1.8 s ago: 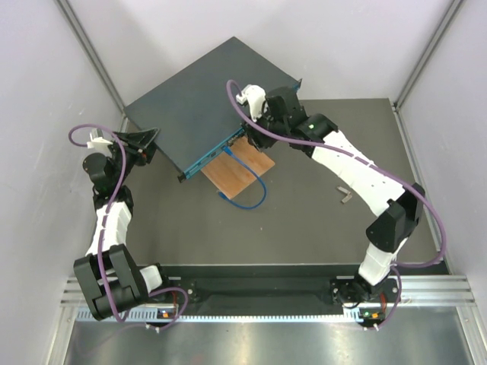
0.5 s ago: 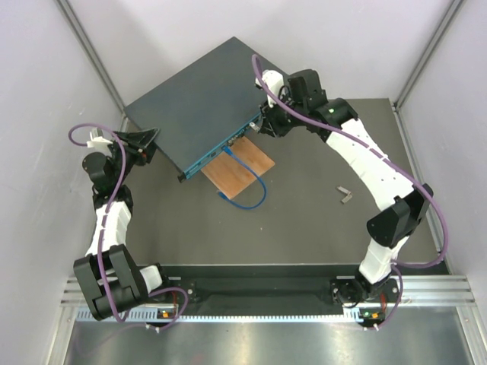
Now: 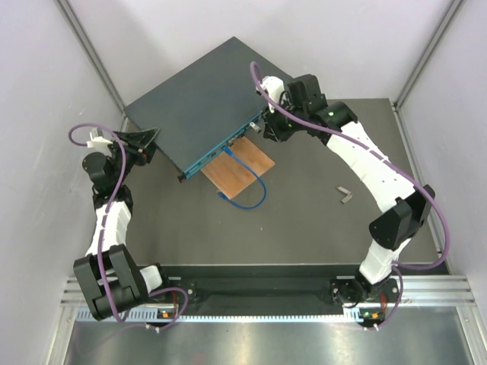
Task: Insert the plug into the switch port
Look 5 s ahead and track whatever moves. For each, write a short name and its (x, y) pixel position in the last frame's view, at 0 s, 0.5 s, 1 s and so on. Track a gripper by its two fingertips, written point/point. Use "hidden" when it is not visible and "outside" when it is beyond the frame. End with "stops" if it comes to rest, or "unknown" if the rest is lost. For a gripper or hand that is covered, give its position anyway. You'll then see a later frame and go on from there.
small silver transceiver plug: (343, 190) (343, 190) (343, 190) (343, 190) (343, 190) (343, 190) (343, 190) (343, 190) (343, 190) (343, 190) (319, 185)
robot's left gripper: (159, 138)/(159, 129) (159, 138)/(159, 129) (159, 138)/(159, 129) (159, 138)/(159, 129) (159, 138)/(159, 129) (159, 138)/(159, 129) (152, 148)/(152, 132) (112, 149)/(127, 136) (123, 139)/(144, 138) (151, 128)/(171, 135) (188, 116)/(204, 134)
robot's right gripper: (264, 135)/(267, 133) (263, 137)/(265, 134) (257, 131)/(259, 129) (254, 128)/(255, 127) (253, 127)/(253, 126) (253, 128)/(255, 126) (293, 137)/(310, 126) (339, 161)/(355, 152) (342, 195)/(351, 187) (346, 193)/(348, 192) (331, 166)/(332, 164)

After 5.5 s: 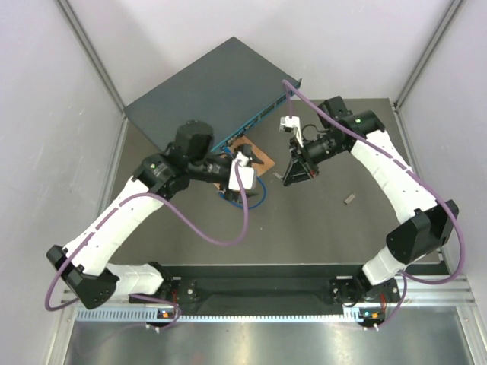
small silver transceiver plug: (279, 177) (269, 193) (266, 194) (273, 178) (276, 177) hidden hidden (272, 169) (270, 153) (273, 147) (270, 133)
robot's left gripper: (262, 164)/(258, 192) (266, 185)/(260, 202) (261, 199)/(261, 199) (274, 187)/(275, 188) (277, 184)/(277, 184) (277, 187)/(277, 187) (277, 187)/(278, 187) (218, 115)/(230, 113) (107, 140)/(111, 120) (136, 148)/(135, 132) (156, 141)/(156, 128)
robot's right gripper: (284, 184)/(284, 182) (271, 197)/(270, 195) (269, 202)/(269, 187) (301, 183)/(311, 152) (288, 185)/(289, 161) (279, 185)/(278, 173) (281, 179)/(281, 177) (282, 171)/(282, 168) (279, 157)/(280, 155) (281, 155)/(282, 153) (277, 139)/(279, 138)

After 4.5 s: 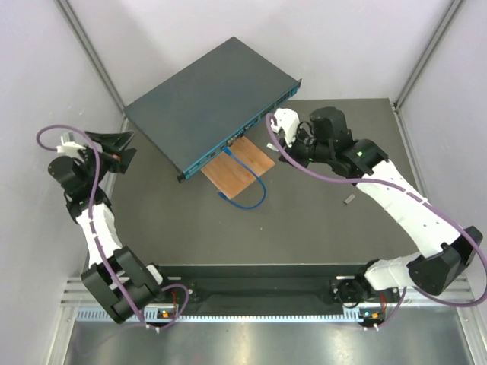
small silver transceiver plug: (273, 148) (270, 134) (264, 129) (263, 125) (262, 124) (260, 124) hidden hidden hidden hidden (259, 123)
robot's left gripper: (134, 148)/(133, 132) (155, 141)/(154, 128) (161, 138)/(161, 129) stops
robot's right gripper: (281, 155)/(283, 153) (278, 141)/(279, 139) (271, 140)/(273, 139) (268, 135)/(270, 133) (266, 133)/(268, 131) (264, 135)/(266, 133) (262, 132)/(264, 131) (259, 132)/(261, 130) (250, 137)/(260, 128) (273, 142)/(285, 132) (268, 132)/(271, 130)

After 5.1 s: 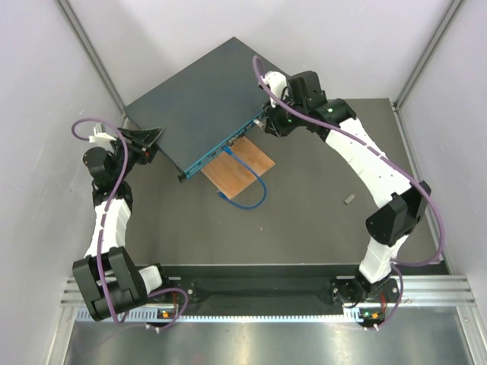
small silver transceiver plug: (349, 199) (349, 199) (349, 199) (349, 199) (349, 199) (349, 199) (349, 199) (348, 199) (346, 198) (328, 177) (293, 171)
robot's left gripper: (162, 139)/(163, 129) (163, 139)/(163, 129) (162, 139)/(163, 129) (162, 139)/(163, 129) (146, 148)/(151, 132) (115, 150)/(134, 139) (148, 127)/(174, 134) (153, 117)/(180, 128) (163, 117)/(189, 129) (205, 120)/(221, 142) (270, 173)/(265, 202)
robot's right gripper: (266, 130)/(268, 128) (256, 124)/(259, 122) (256, 123)/(257, 122) (256, 124)/(258, 122) (294, 131)/(311, 117) (352, 169)/(372, 159) (347, 197)/(362, 195) (339, 203)/(349, 201) (344, 197)/(346, 196) (327, 178)/(329, 177) (292, 172)/(292, 170)

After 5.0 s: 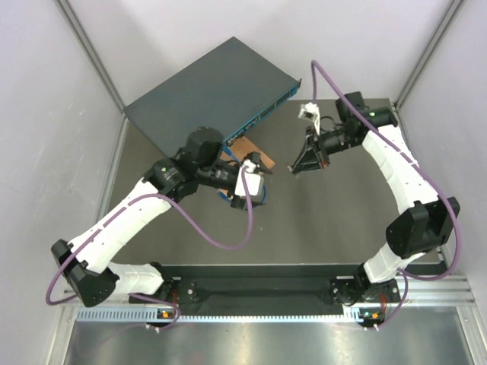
small silver transceiver plug: (293, 171) (283, 192) (279, 204) (279, 210) (271, 183) (277, 181) (276, 181) (275, 182) (272, 179) (272, 172) (273, 158)
robot's left gripper: (270, 173)/(265, 202) (275, 185)/(268, 204) (273, 200)/(273, 201) (272, 207)/(272, 208) (265, 182)/(265, 182) (271, 181)/(271, 181) (271, 181)/(271, 181) (271, 180)/(271, 180) (250, 144)/(259, 145) (141, 98)/(157, 88) (123, 142)/(125, 124)
robot's right gripper: (292, 172)/(292, 170) (278, 197)/(278, 196) (277, 203)/(276, 201) (284, 185)/(286, 164) (307, 188)/(313, 159) (286, 187)/(286, 166) (281, 184)/(280, 171) (281, 180)/(281, 175) (282, 181)/(282, 178) (282, 175)/(283, 173) (288, 156)/(289, 155)

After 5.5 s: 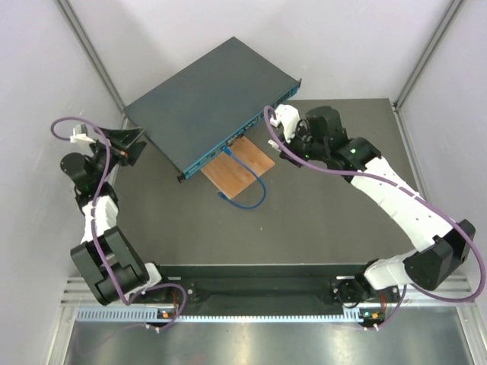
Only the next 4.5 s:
small silver transceiver plug: (274, 145) (270, 134) (266, 123) (264, 126) (263, 125) (263, 124) stops
robot's left gripper: (144, 141)/(142, 128) (159, 136)/(157, 128) stops
robot's right gripper: (283, 153)/(284, 151) (275, 140)/(277, 138) (274, 129)/(276, 128) (270, 134)/(271, 133) (268, 131)/(270, 130) (267, 131)/(269, 130) (267, 129)/(268, 128) stops

